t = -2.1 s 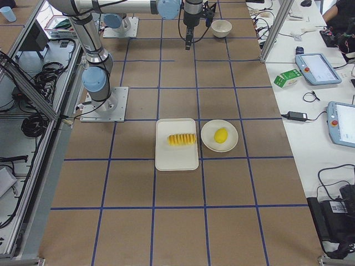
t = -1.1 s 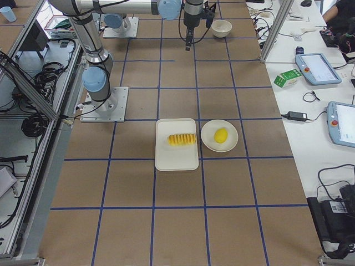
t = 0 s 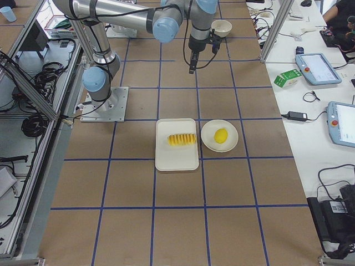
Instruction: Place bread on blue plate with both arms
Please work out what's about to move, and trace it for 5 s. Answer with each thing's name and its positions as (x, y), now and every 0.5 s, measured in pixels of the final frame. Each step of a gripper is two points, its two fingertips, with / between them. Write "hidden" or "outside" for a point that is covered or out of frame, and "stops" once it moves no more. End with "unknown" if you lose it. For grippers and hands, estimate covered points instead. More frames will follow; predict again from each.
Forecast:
ridged yellow bread: (182, 140) (182, 140) (182, 140) (182, 140) (182, 140) (182, 140) (182, 140) (182, 140) (185, 133) (188, 125) (191, 116)
blue plate: hidden hidden hidden hidden hidden hidden hidden hidden hidden (191, 11) (190, 23)
right gripper: (191, 74)/(192, 69) (189, 95)/(191, 90) (190, 119)/(192, 114) (189, 133)/(190, 126) (185, 141)/(187, 134) (183, 147)/(185, 139) (184, 145)/(185, 139) (185, 144)/(186, 138) (189, 137)/(189, 131) (193, 128)/(193, 122) (196, 119)/(196, 113)
left gripper: outside outside outside outside outside outside outside outside outside (187, 3)/(185, 2) (186, 15)/(184, 14)

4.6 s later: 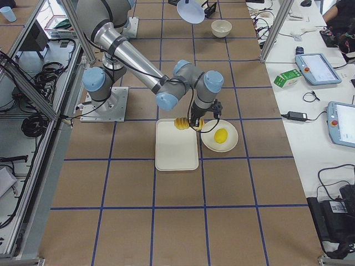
ridged yellow bread: (189, 124) (192, 114) (195, 105) (197, 94) (198, 81) (201, 67) (200, 61) (195, 59) (190, 56) (187, 54) (187, 55)
blue plate: (191, 11) (190, 25) (190, 39) (189, 49) (187, 56) stops
right gripper: (193, 127)/(194, 121) (196, 118)/(197, 112) (199, 108)/(200, 103) (201, 97)/(202, 92) (203, 83)/(203, 78) (204, 69)/(205, 65) (202, 63)/(203, 59) (198, 61)/(198, 57) (193, 58)/(193, 54) stops
left gripper: (187, 3)/(185, 2) (186, 17)/(184, 16) (185, 32)/(183, 30) (184, 40)/(183, 38) (185, 41)/(183, 40) (188, 25)/(186, 23) (190, 18)/(187, 17) outside outside outside outside

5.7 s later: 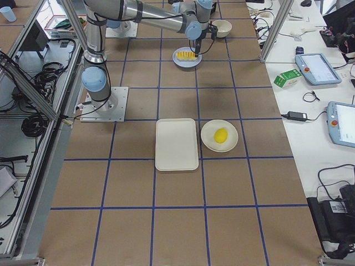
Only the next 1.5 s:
right gripper: (196, 57)/(197, 52) (194, 55)/(195, 50) (192, 51)/(192, 47) (190, 47)/(190, 43)

